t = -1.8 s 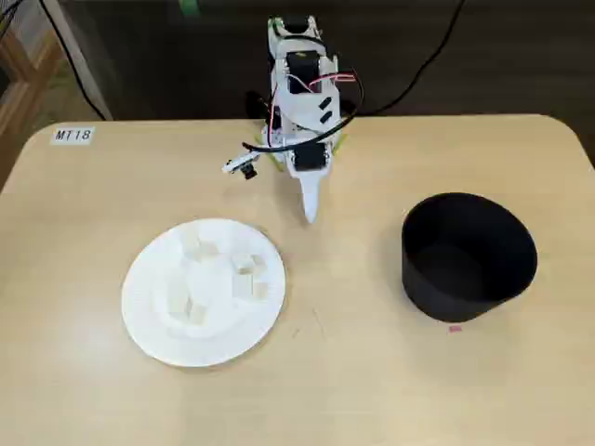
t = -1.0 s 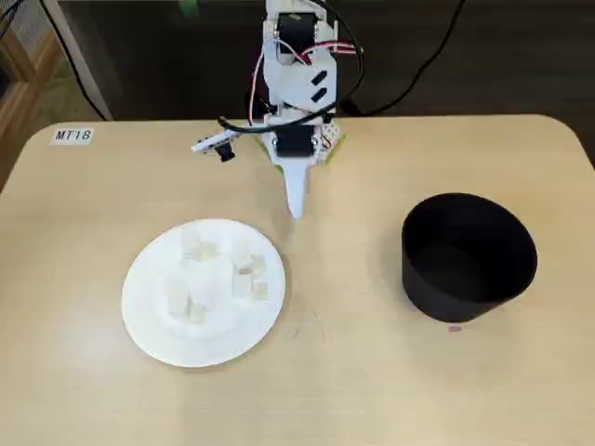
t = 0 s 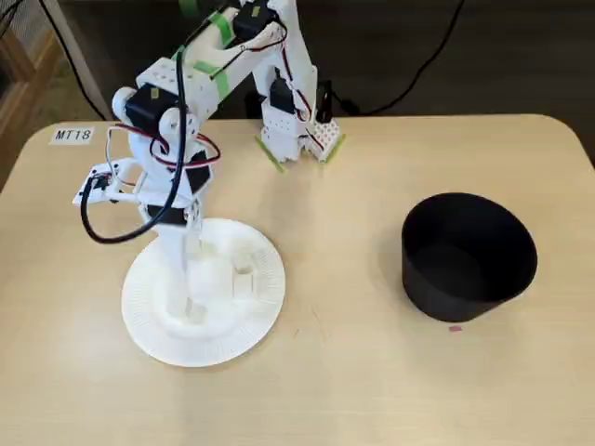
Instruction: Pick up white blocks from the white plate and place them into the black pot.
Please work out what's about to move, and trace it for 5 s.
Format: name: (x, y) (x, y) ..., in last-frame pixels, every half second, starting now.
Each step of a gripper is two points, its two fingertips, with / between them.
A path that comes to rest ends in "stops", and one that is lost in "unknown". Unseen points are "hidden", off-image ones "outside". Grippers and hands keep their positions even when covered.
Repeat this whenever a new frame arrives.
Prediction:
white block: (179, 300) (179, 300) (179, 300) (179, 300) (179, 300) (179, 300) (177, 299) (352, 229) (466, 204) (459, 251) (429, 282)
white robot gripper: (182, 282)/(192, 251) (173, 311)/(186, 279) (178, 315)/(187, 285) (181, 325)/(188, 290) (178, 346)/(188, 290) (167, 324)/(182, 290) (168, 316)/(181, 292) (359, 239)/(350, 227) (484, 210)/(460, 206) (447, 231)/(429, 230) (307, 212)/(305, 209)

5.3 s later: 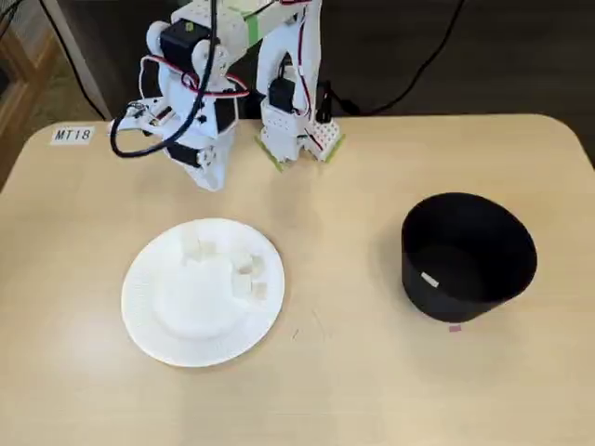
white block: (192, 244) (192, 244) (192, 244) (200, 244) (241, 242) (282, 241) (461, 223) (469, 297) (451, 292) stops
white robot gripper: (213, 190)/(216, 187) (198, 216)/(213, 204) (183, 242)/(211, 222) (181, 261)/(216, 236) (232, 258)/(249, 235) (283, 255)/(282, 234) (480, 232)/(456, 229) (496, 245)/(457, 239) (269, 220)/(269, 216) (249, 268)/(251, 247) (248, 271)/(249, 250)

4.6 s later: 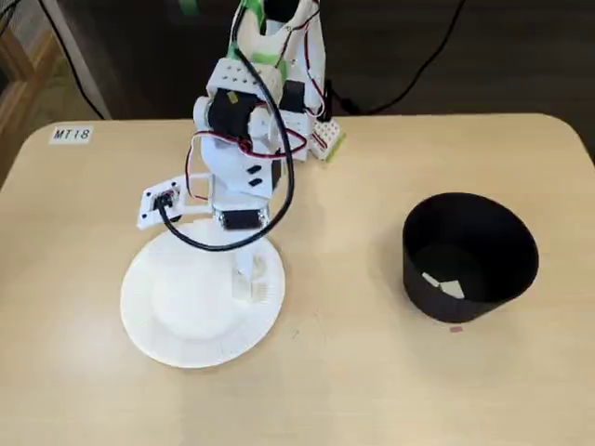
white block: (243, 261) (243, 261) (243, 261) (242, 261) (240, 261) (234, 263) (253, 263) (461, 243) (497, 256) (479, 279) (472, 288)
white robot gripper: (245, 278)/(247, 253) (249, 269)/(249, 250) (248, 270)/(248, 250) (246, 272)/(246, 252) (242, 273)/(244, 253) (235, 278)/(238, 255) (257, 273)/(256, 253) (477, 243)/(455, 239) (469, 231)/(450, 231) (392, 227)/(384, 224) (284, 256)/(283, 246)

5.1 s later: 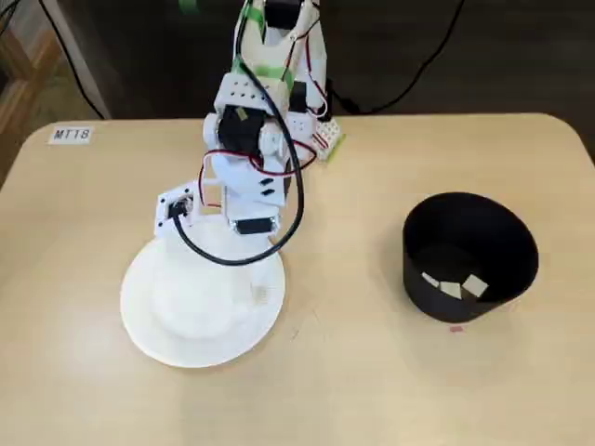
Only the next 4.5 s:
white block: (243, 287) (243, 287) (243, 287) (253, 260) (359, 213) (484, 226) (486, 253) (468, 292) (464, 300) (464, 300)
white robot gripper: (258, 266)/(258, 255) (243, 306)/(244, 271) (243, 301)/(244, 274) (258, 276)/(257, 252) (376, 225)/(361, 209) (508, 226)/(476, 224) (509, 231)/(482, 235) (433, 214)/(426, 210) (373, 212)/(370, 208) (315, 214)/(315, 210)

